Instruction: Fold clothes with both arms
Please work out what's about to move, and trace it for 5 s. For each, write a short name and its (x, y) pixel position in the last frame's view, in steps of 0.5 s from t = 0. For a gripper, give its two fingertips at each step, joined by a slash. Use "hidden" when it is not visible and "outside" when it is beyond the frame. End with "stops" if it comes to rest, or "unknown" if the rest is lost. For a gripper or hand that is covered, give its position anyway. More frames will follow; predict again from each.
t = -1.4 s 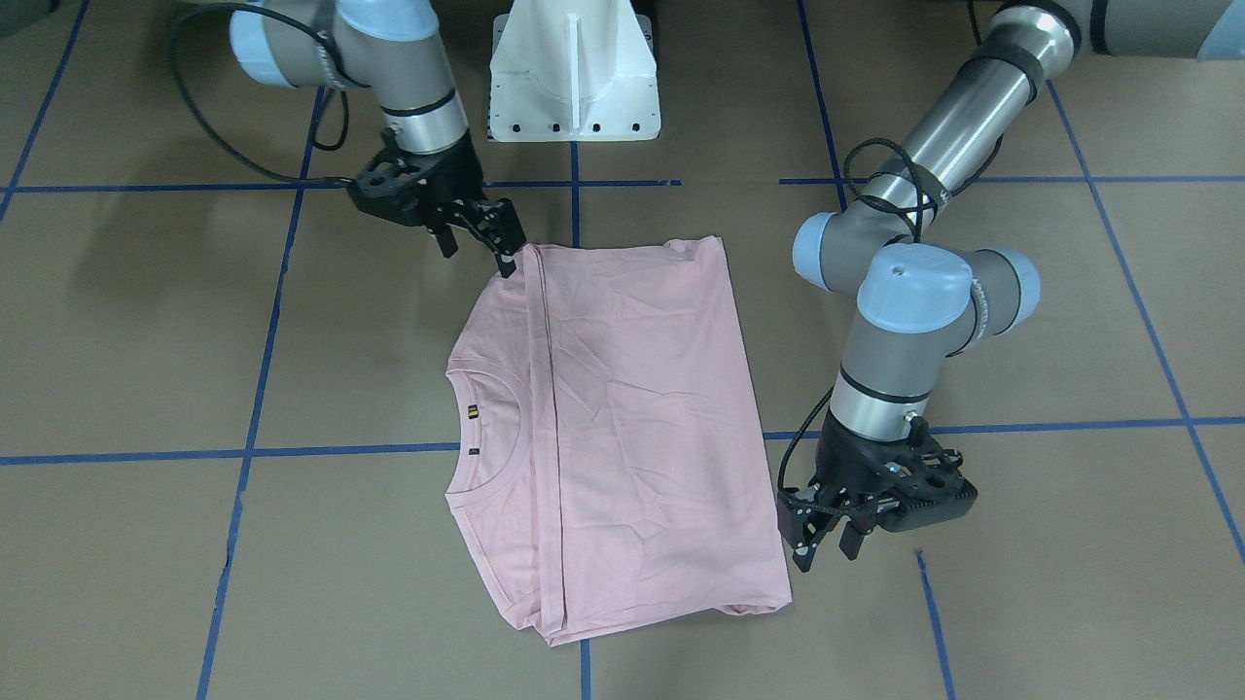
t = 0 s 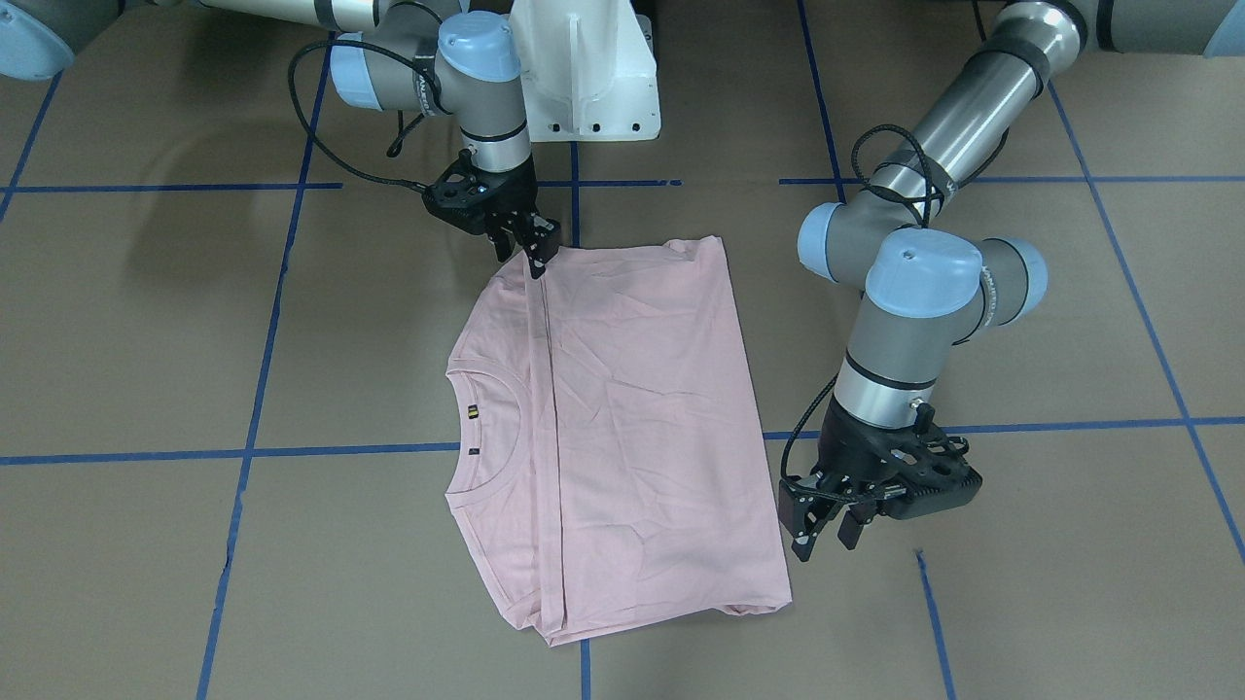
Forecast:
pink t-shirt: (619, 436) (619, 436) (619, 436) (616, 432) (609, 422) (609, 422) (609, 422) (609, 422) (609, 422) (600, 400) (585, 361)
robot's left gripper: (844, 547)/(800, 557) (845, 547)/(802, 557) (839, 533)/(796, 545) (760, 349)/(724, 356) (735, 265)/(696, 273) (728, 243)/(692, 257) (726, 232)/(697, 246) (719, 229)/(696, 239) (712, 234)/(705, 237) (710, 234)/(708, 235) (697, 197)/(696, 197)
robot's right gripper: (538, 277)/(509, 263) (532, 270)/(529, 268) (532, 264)/(532, 264) (524, 252)/(524, 252) (522, 242)/(521, 242) (523, 241)/(523, 241) (523, 241)/(523, 240) (523, 241)/(522, 240) (524, 240)/(523, 239) (524, 240)/(523, 239) (509, 221)/(508, 221)

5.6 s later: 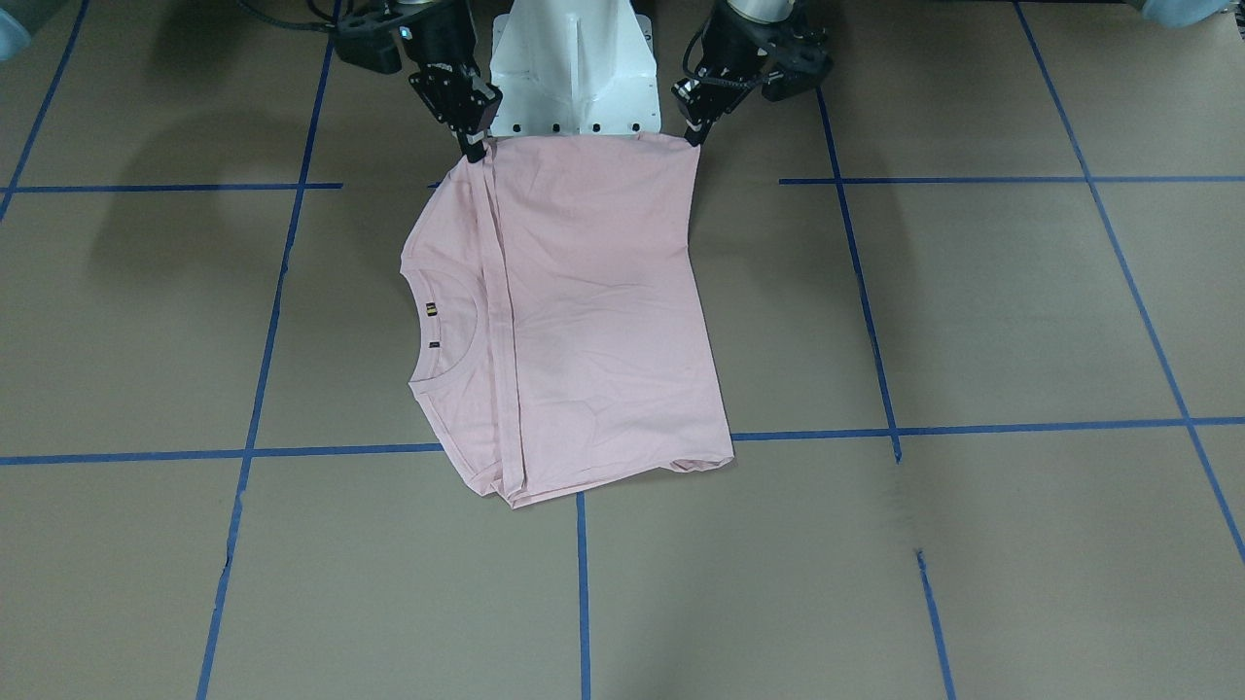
pink t-shirt: (568, 317) (572, 347) (577, 377) (579, 399) stops
robot's left gripper: (692, 146)/(691, 147) (715, 266)/(713, 266) (725, 353)/(724, 353) (745, 423)/(743, 424) (805, 484)/(755, 499) (890, 470)/(822, 474) (1144, 417)/(1065, 396) outside outside outside outside
robot's right gripper: (478, 164)/(477, 163) (486, 303)/(485, 303) (503, 391)/(503, 390) (507, 449)/(506, 448) (491, 550)/(462, 532) (329, 566)/(259, 540) outside outside outside outside outside

